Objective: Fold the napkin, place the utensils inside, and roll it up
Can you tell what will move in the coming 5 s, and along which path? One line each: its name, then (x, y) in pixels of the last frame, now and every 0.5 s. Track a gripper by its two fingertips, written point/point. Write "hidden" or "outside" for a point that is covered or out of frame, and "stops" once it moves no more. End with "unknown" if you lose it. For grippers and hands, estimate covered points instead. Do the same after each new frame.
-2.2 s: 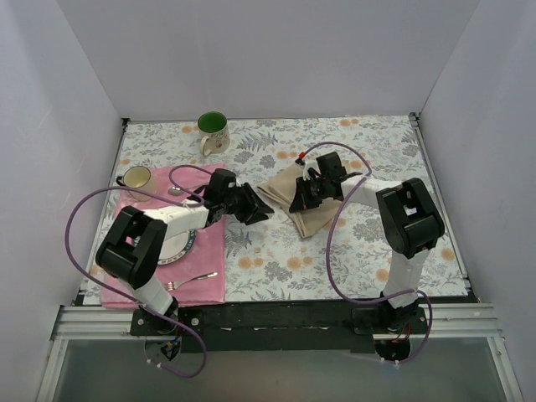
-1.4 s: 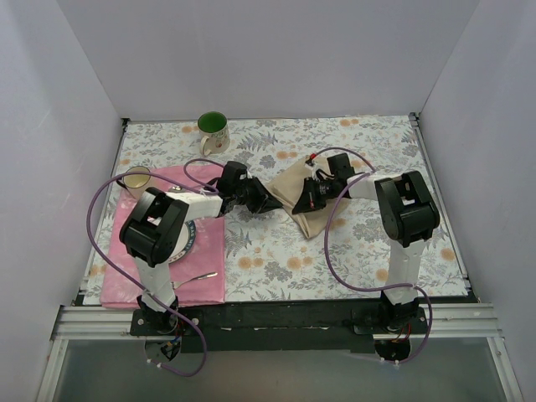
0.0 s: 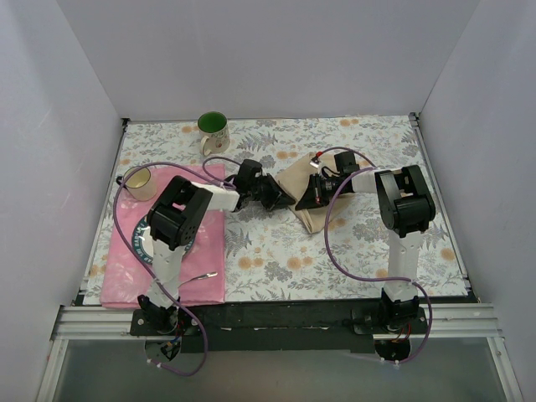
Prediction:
robot's left gripper: (294, 202)/(295, 201) (296, 201)/(296, 200) (297, 201)/(298, 200) (297, 201)/(297, 200) (297, 201)/(297, 200) (296, 200)/(298, 198) (295, 199)/(300, 195) (294, 197)/(301, 191) (278, 191)/(292, 180) (284, 196)/(288, 192) (301, 196)/(302, 194)
robot's right gripper: (297, 208)/(297, 208) (299, 208)/(299, 208) (301, 197)/(314, 193) (304, 231)/(318, 216) (315, 222)/(316, 221) (317, 217)/(317, 217) stops

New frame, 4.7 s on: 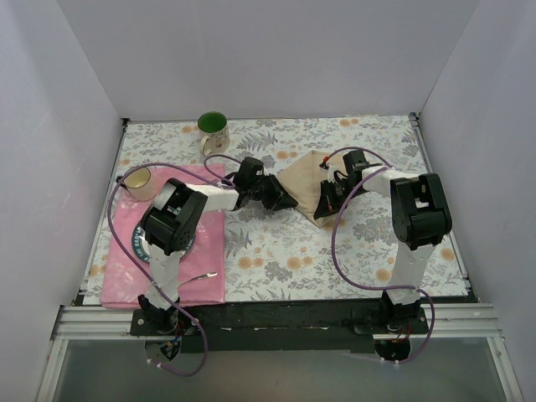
beige napkin: (321, 183) (321, 183) (322, 183) (322, 181) (320, 182) (320, 182) (318, 183) (313, 188) (312, 195) stops
robot's left gripper: (295, 204)/(297, 202) (301, 197)/(302, 196) (300, 195)/(301, 194) (299, 195)/(300, 194) (298, 195)/(299, 194) (298, 195)/(299, 194) (294, 191)/(298, 186) (263, 177)/(277, 162) (275, 220)/(289, 201) (279, 215)/(289, 201) (284, 210)/(285, 208)
robot's right gripper: (315, 217)/(315, 217) (315, 217)/(315, 217) (316, 217)/(316, 217) (319, 203)/(331, 198) (298, 214)/(311, 196) (294, 213)/(305, 197) (298, 206)/(302, 201) (293, 207)/(295, 205) (291, 214)/(292, 213) stops

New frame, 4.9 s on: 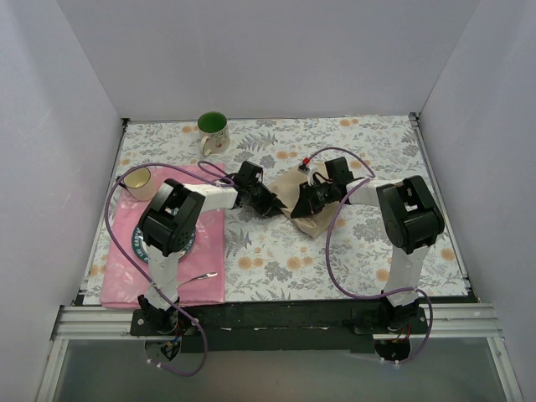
robot's left gripper: (283, 211)/(285, 207) (285, 211)/(286, 209) (284, 212)/(286, 210) (284, 213)/(285, 211) (276, 215)/(285, 204) (260, 204)/(279, 186) (251, 208)/(267, 192) (267, 194)/(268, 193) (272, 193)/(274, 191) (252, 191)/(272, 174) (254, 210)/(269, 192)
robot's right gripper: (292, 215)/(292, 215) (292, 217)/(302, 209) (286, 227)/(300, 213) (287, 219)/(295, 212) (288, 215)/(288, 215) stops

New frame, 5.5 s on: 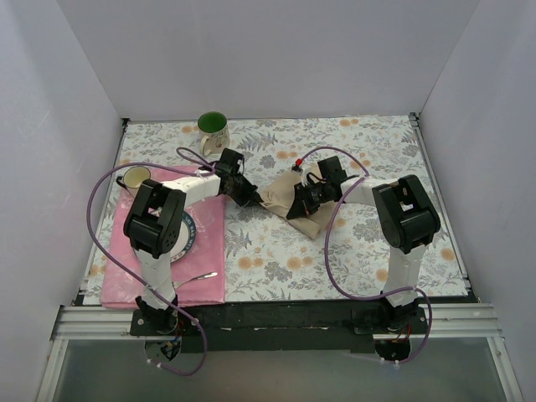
beige napkin: (306, 199) (306, 200) (308, 200) (308, 200) (309, 200) (309, 201) (309, 205) (310, 207) stops
robot's left gripper: (263, 203)/(264, 202) (267, 200)/(268, 199) (270, 197)/(271, 195) (275, 196)/(278, 191) (265, 197)/(283, 183) (261, 222)/(275, 207) (272, 224)/(282, 208) (280, 224)/(290, 209) (282, 223)/(291, 209) (285, 220)/(294, 205) (276, 227)/(287, 209)

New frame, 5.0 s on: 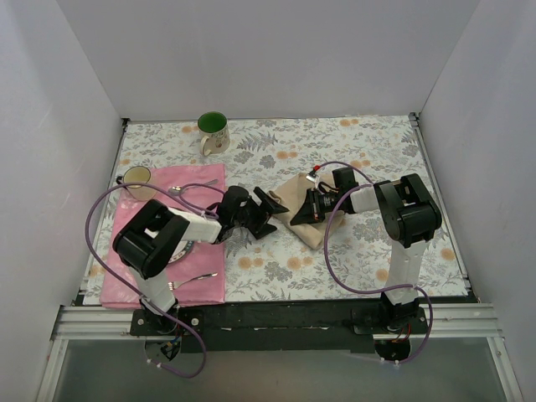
robot's left gripper: (275, 227)/(287, 210) (282, 220)/(291, 206) (285, 216)/(291, 207) (279, 220)/(293, 201) (281, 218)/(282, 216) (291, 215)/(292, 214) (294, 212)/(295, 211) (296, 216)/(297, 215) stops
robot's right gripper: (291, 222)/(291, 222) (291, 222)/(291, 222) (292, 222)/(292, 222) (293, 223)/(293, 223) (294, 225)/(294, 225) (295, 225)/(295, 225) (295, 225)/(295, 225) (298, 221)/(302, 220) (289, 225)/(302, 210) (293, 232)/(302, 220) (291, 232)/(301, 223)

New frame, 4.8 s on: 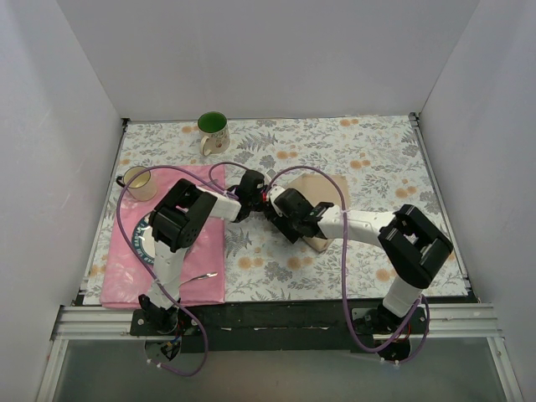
beige napkin: (314, 209) (313, 209) (311, 208) (302, 206) (302, 206) stops
robot's left gripper: (297, 217)/(298, 217) (295, 217)/(295, 217) (288, 214)/(289, 213) (266, 185)/(277, 178) (270, 224)/(283, 210) (275, 223)/(283, 212) (277, 217)/(278, 215) (275, 217)/(277, 214) (275, 217)/(276, 214) (274, 217)/(276, 214) (269, 217)/(274, 213)
robot's right gripper: (291, 233)/(301, 222) (292, 229)/(300, 224) (291, 226)/(294, 224) (285, 223)/(287, 222) (288, 224)/(289, 224) (288, 225)/(289, 225) (285, 226)/(287, 225) (287, 225)/(298, 218) (284, 233)/(296, 219) (280, 229)/(288, 220) (282, 225)/(282, 225)

